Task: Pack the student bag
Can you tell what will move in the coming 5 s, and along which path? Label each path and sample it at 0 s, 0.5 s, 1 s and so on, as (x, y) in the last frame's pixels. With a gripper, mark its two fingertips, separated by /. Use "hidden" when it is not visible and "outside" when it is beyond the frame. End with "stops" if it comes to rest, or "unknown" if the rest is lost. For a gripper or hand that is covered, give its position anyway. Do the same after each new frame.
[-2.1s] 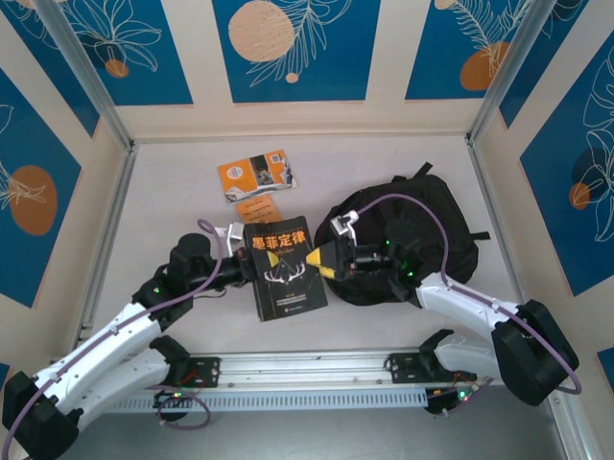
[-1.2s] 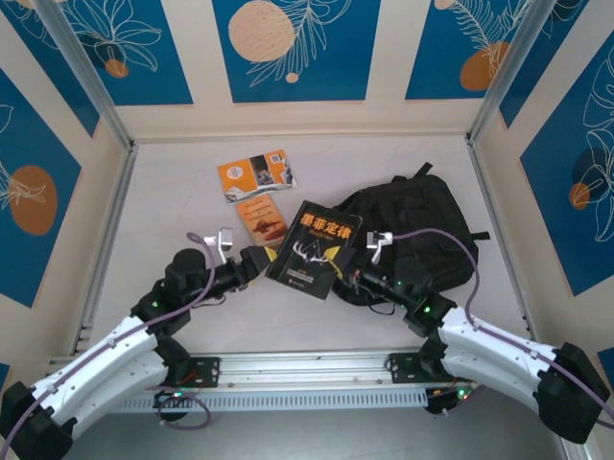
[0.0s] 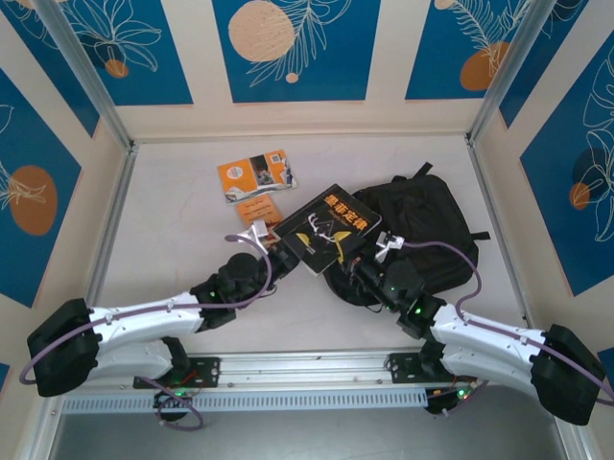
black book with antler design: (327, 229) (288, 238) (247, 254) (237, 264) (244, 264) (269, 258) (297, 251) (326, 243) (326, 243) (328, 250) (340, 250)
left gripper: (309, 239)/(307, 244) (274, 248)/(272, 253) (236, 263)/(235, 268) (226, 272)/(225, 277) (237, 274)/(235, 278) (260, 263)/(258, 268) (286, 250)/(284, 255) (313, 237)/(311, 241) (313, 237)/(311, 241) (311, 243)/(309, 248) (323, 243)/(321, 248)
right gripper: (334, 236)/(337, 242) (343, 235)/(347, 247) (332, 229)/(340, 242) (310, 234)/(326, 241) (323, 233)/(329, 238) (329, 227)/(334, 232) (334, 221)/(338, 225) (338, 214)/(342, 218) (342, 234)/(350, 237) (361, 230)/(366, 235) (360, 224)/(364, 230)

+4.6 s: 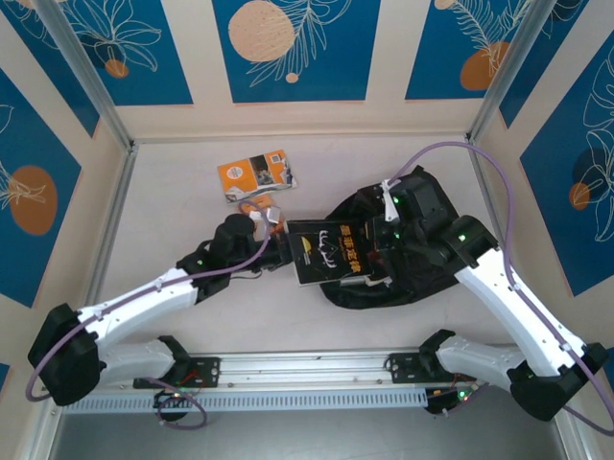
black book with antler design: (329, 251) (342, 249) (361, 248) (377, 248) (378, 248) hidden hidden hidden hidden hidden hidden
black backpack: (394, 243) (387, 245) stops
left gripper: (311, 244)/(309, 249) (326, 243)/(324, 248) (347, 242)/(345, 247) (364, 237)/(358, 249) (349, 234)/(338, 253) (313, 236)/(301, 253) (276, 238)/(265, 253) (263, 225)/(244, 241) (264, 216)/(239, 233) (263, 216)/(240, 231) (260, 222)/(238, 235)
right gripper: (366, 228)/(369, 234) (358, 223)/(363, 228) (352, 218)/(357, 224) (354, 214)/(359, 220) (357, 219)/(361, 225) (348, 235)/(354, 240) (339, 251)/(346, 255) (328, 246)/(337, 258) (317, 237)/(330, 254) (309, 234)/(324, 249) (298, 233)/(315, 247)

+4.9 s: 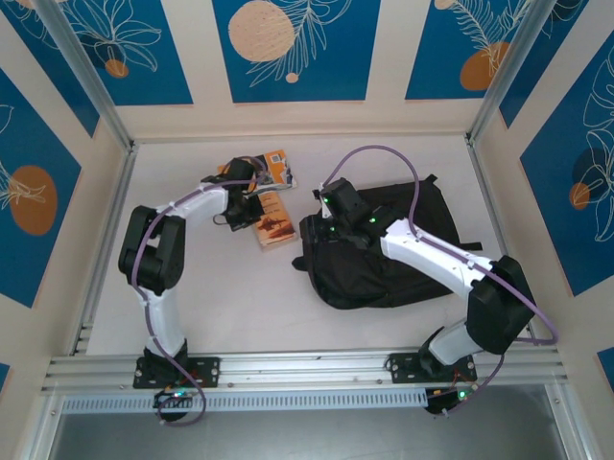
small orange paperback: (271, 220) (260, 252) (250, 284) (250, 284) (249, 284) (245, 281) (250, 282) stops
left gripper: (263, 216)/(241, 229) (249, 245)/(228, 260) (236, 275)/(216, 290) (233, 281)/(213, 297) (231, 287)/(210, 303) (229, 289)/(209, 306) (231, 289)/(210, 306) (232, 289)/(210, 306) (233, 287)/(212, 304) stops
right gripper: (302, 231)/(319, 245) (283, 241)/(300, 253) (263, 251)/(282, 261) (258, 260)/(276, 269) (253, 269)/(271, 276) (250, 260)/(258, 271) (254, 268)/(269, 276) (254, 266)/(272, 272) (249, 264)/(268, 273) (244, 267)/(254, 279) (254, 274)/(259, 279)

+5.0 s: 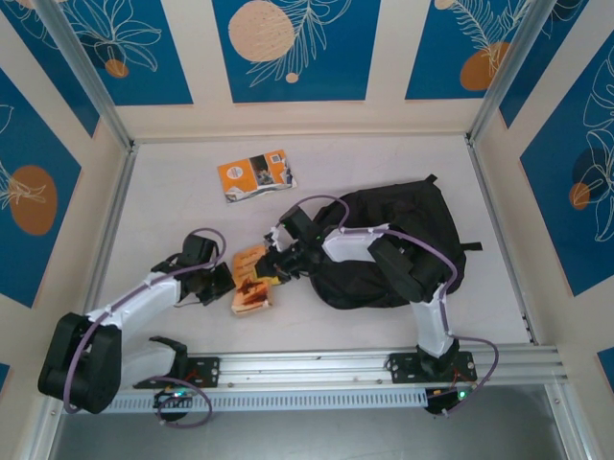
small orange paperback: (250, 280) (265, 257) (276, 238) (275, 234) (278, 244) (260, 261) (257, 272) (263, 268) (270, 257) (308, 245) (319, 244)
left gripper: (235, 285)/(213, 302) (244, 261)/(228, 284) (252, 241)/(241, 268) (257, 237)/(247, 261) (256, 241)/(253, 250) (242, 256)/(241, 263) (242, 265)/(240, 271) (249, 260)/(247, 266) (256, 248)/(254, 255) (296, 233)/(294, 239) (306, 232)/(304, 239)
right gripper: (254, 274)/(259, 279) (265, 255)/(269, 261) (273, 239)/(277, 245) (271, 234)/(274, 240) (280, 240)/(285, 247) (309, 235)/(318, 247) (308, 237)/(322, 249) (309, 236)/(322, 244) (326, 229)/(331, 233) (334, 214)/(339, 220) (322, 219)/(333, 226)

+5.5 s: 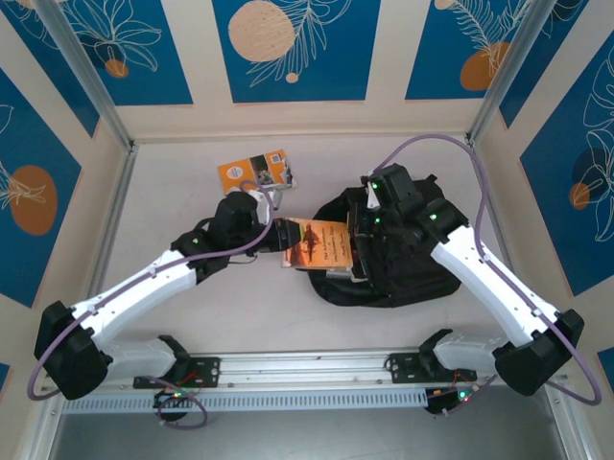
small orange paperback: (318, 244) (341, 236) (375, 236) (381, 240) (379, 241) hidden hidden hidden hidden hidden hidden
worn orange workbook: (256, 176) (256, 176) (256, 176) (256, 176) (256, 176) (256, 176) (256, 176) (256, 176) (261, 197) (270, 245) (269, 261)
left gripper: (304, 231)/(302, 238) (331, 223)/(329, 230) (366, 223)/(365, 230) (372, 222)/(366, 235) (367, 223)/(356, 241) (328, 213)/(318, 231) (289, 178)/(274, 191) (267, 168)/(242, 185) (271, 190)/(242, 212) (283, 240)/(255, 268) (258, 255)/(230, 280)
right gripper: (348, 220)/(353, 226) (362, 213)/(366, 218) (357, 207)/(362, 214) (358, 206)/(363, 212) (362, 210)/(366, 216) (348, 224)/(353, 231) (321, 236)/(333, 249) (320, 251)/(333, 262) (322, 255)/(335, 266) (321, 261)/(335, 271) (297, 274)/(314, 281)

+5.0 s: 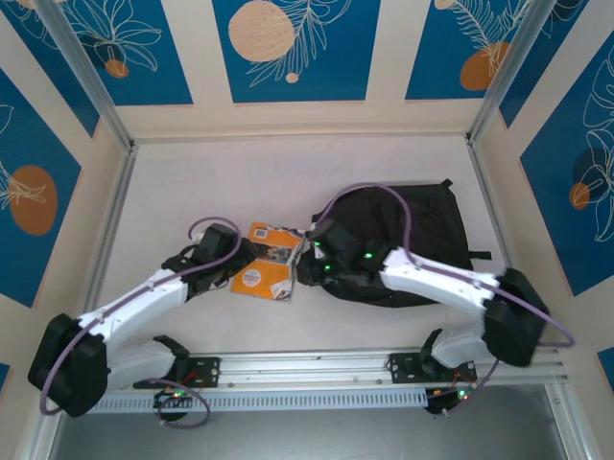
worn orange workbook: (269, 261) (269, 261) (265, 262) (267, 275) (274, 287) (275, 287) (276, 282) (277, 278) (274, 278) (266, 266) (266, 253)
left gripper: (258, 255)/(230, 280) (255, 270)/(229, 287) (250, 268)/(224, 287) (248, 270)/(223, 288) (257, 280)/(234, 294) (260, 278)/(237, 291) (264, 271)/(243, 287) (268, 265)/(249, 282) (270, 268)/(250, 287) (260, 264)/(253, 273) (260, 256)/(257, 262)
right gripper: (297, 274)/(314, 281) (282, 275)/(299, 281) (280, 272)/(296, 278) (285, 276)/(299, 282) (293, 281)/(304, 286) (293, 276)/(304, 283) (292, 276)/(303, 283) (292, 275)/(303, 283) (291, 275)/(302, 284) (295, 258)/(311, 268) (299, 242)/(313, 255)

